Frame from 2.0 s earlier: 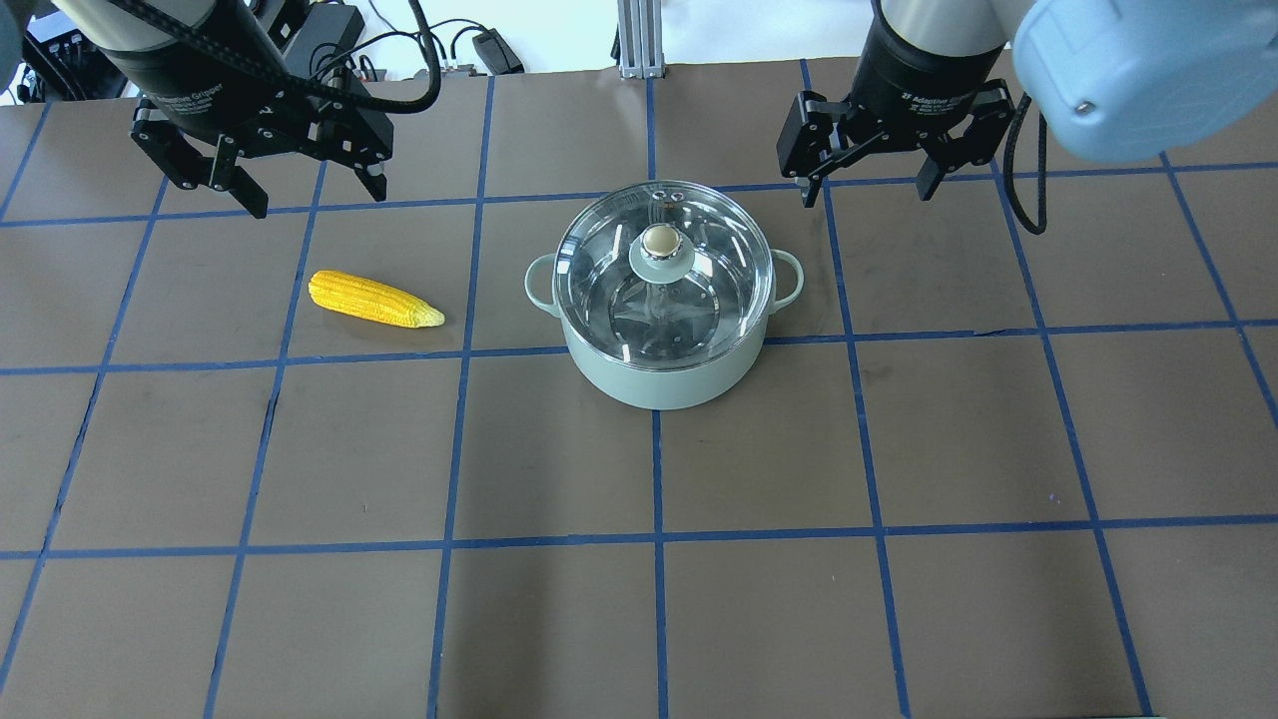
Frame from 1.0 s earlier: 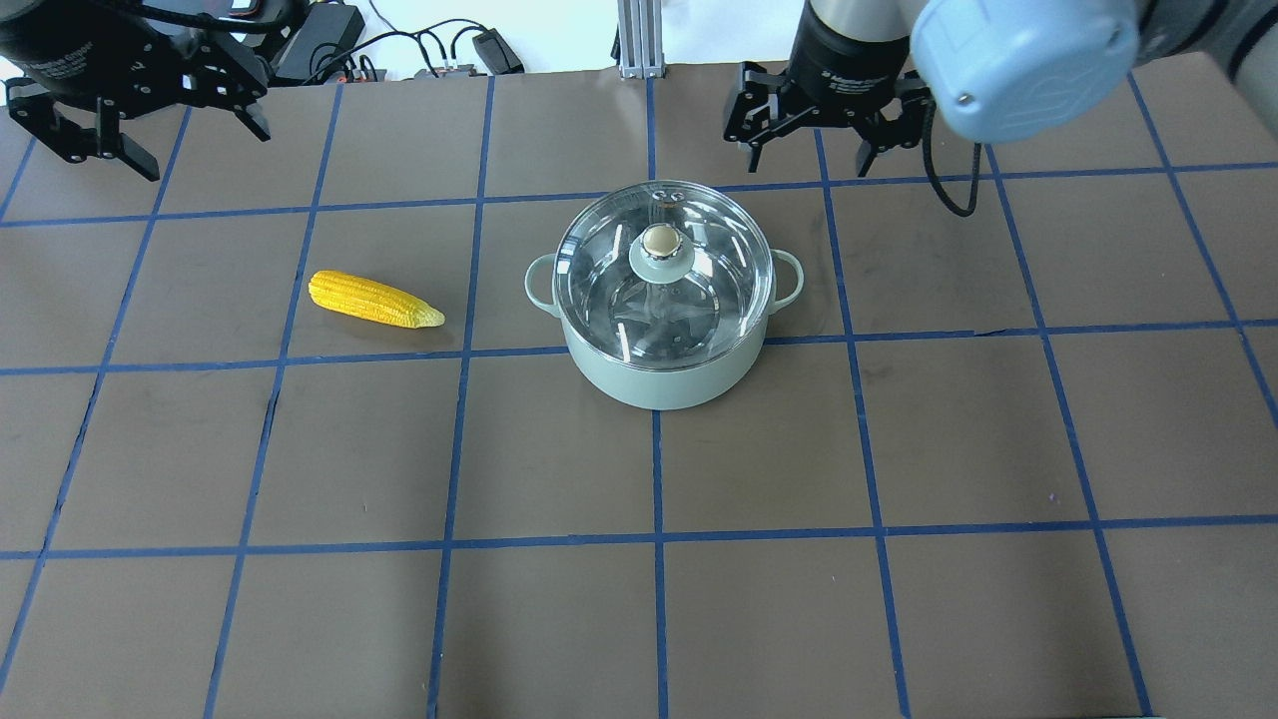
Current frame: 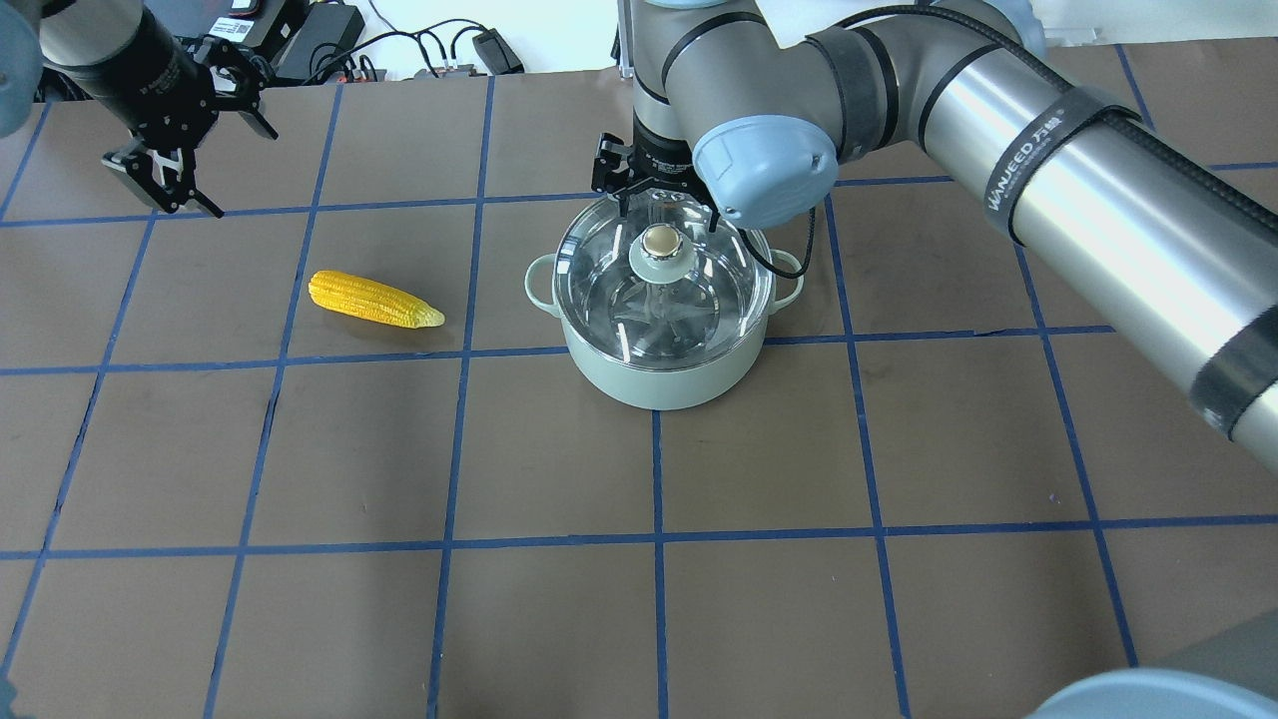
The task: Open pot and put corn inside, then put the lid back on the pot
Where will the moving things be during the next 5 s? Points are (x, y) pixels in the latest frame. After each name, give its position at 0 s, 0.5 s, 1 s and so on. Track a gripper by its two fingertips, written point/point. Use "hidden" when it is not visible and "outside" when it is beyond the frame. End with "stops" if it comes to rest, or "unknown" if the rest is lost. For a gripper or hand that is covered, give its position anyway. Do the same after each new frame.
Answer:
yellow corn cob: (375, 300) (375, 300) (375, 300) (375, 300) (375, 300) (377, 289) (365, 236) (452, 209) (555, 188) (649, 189) (678, 222)
glass pot lid with knob: (663, 272) (663, 272) (663, 272) (660, 267) (690, 251) (925, 216) (1108, 225) (1137, 235) (1144, 243) (1146, 252) (1146, 256)
robot's left gripper: (236, 220)/(280, 152) (293, 255)/(328, 198) (324, 294)/(353, 242) (337, 310)/(362, 260) (346, 312)/(369, 265) (348, 294)/(359, 268) (325, 246)/(334, 218) (360, 175)/(364, 149) (509, 166)/(510, 138) (613, 195)/(613, 168) (639, 224)/(639, 198)
robot's right gripper: (630, 217)/(710, 230) (631, 232)/(702, 245) (641, 237)/(691, 247) (643, 234)/(684, 242) (717, 194)/(764, 200) (921, 167)/(969, 167) (1107, 186)/(1152, 180) (1148, 207)/(1190, 201) (1147, 211)/(1189, 205) (1144, 217)/(1185, 211) (1143, 220)/(1184, 215)

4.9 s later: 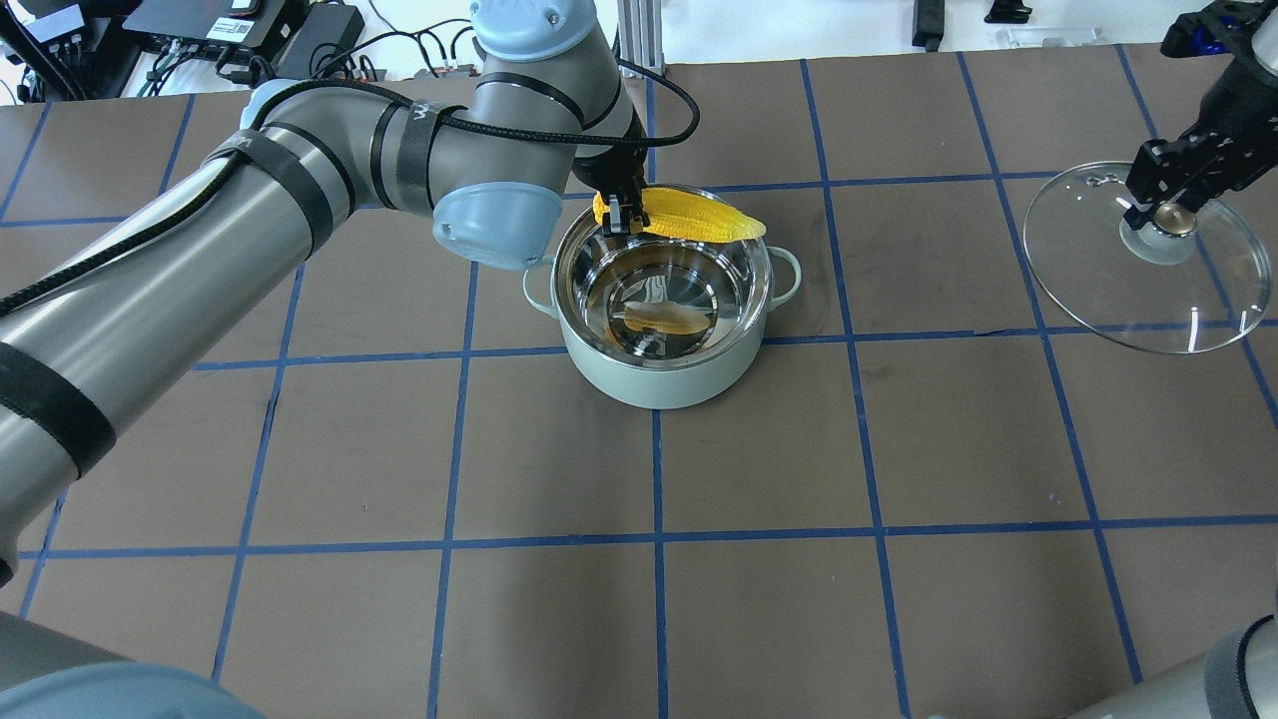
yellow corn cob: (679, 216) (672, 248) (668, 281) (659, 299) stops
glass pot lid with knob: (1146, 256) (1146, 256) (1152, 248) (1149, 225) (1095, 200) (974, 197) (839, 212) (714, 229) (673, 249) (663, 260) (661, 267)
robot's left gripper: (640, 220)/(640, 194) (634, 259)/(634, 234) (630, 294)/(631, 271) (629, 312)/(630, 247) (599, 298)/(612, 227) (468, 240)/(517, 171) (344, 192)/(426, 143) (295, 167)/(397, 154) (279, 170)/(385, 167) (244, 183)/(353, 188) (244, 181)/(351, 187)
robot's right gripper: (1142, 220)/(1183, 215) (1143, 221)/(1184, 215) (1147, 215)/(1189, 209) (1149, 191)/(1193, 186) (1096, 157)/(1144, 154) (950, 152)/(999, 153) (807, 158)/(852, 163) (703, 188)/(746, 197) (662, 208)/(703, 220) (645, 218)/(686, 231) (648, 225)/(689, 237)

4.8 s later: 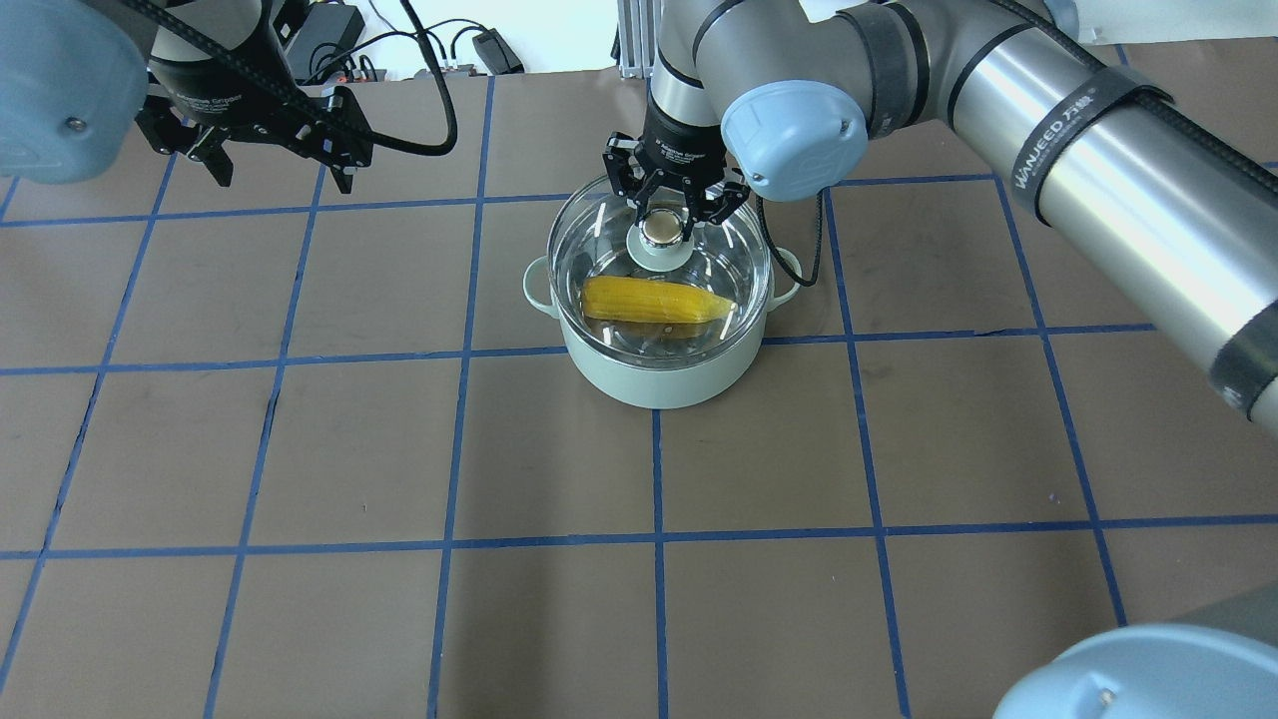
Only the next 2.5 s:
robot's left gripper: (235, 179)/(344, 185) (272, 187)/(375, 189) (273, 191)/(375, 188) (269, 194)/(368, 185) (280, 192)/(378, 180) (269, 189)/(368, 178)
robot's right gripper: (647, 223)/(688, 235) (649, 228)/(689, 240) (645, 226)/(702, 243) (655, 197)/(737, 214) (788, 162)/(889, 160) (872, 174)/(980, 149)

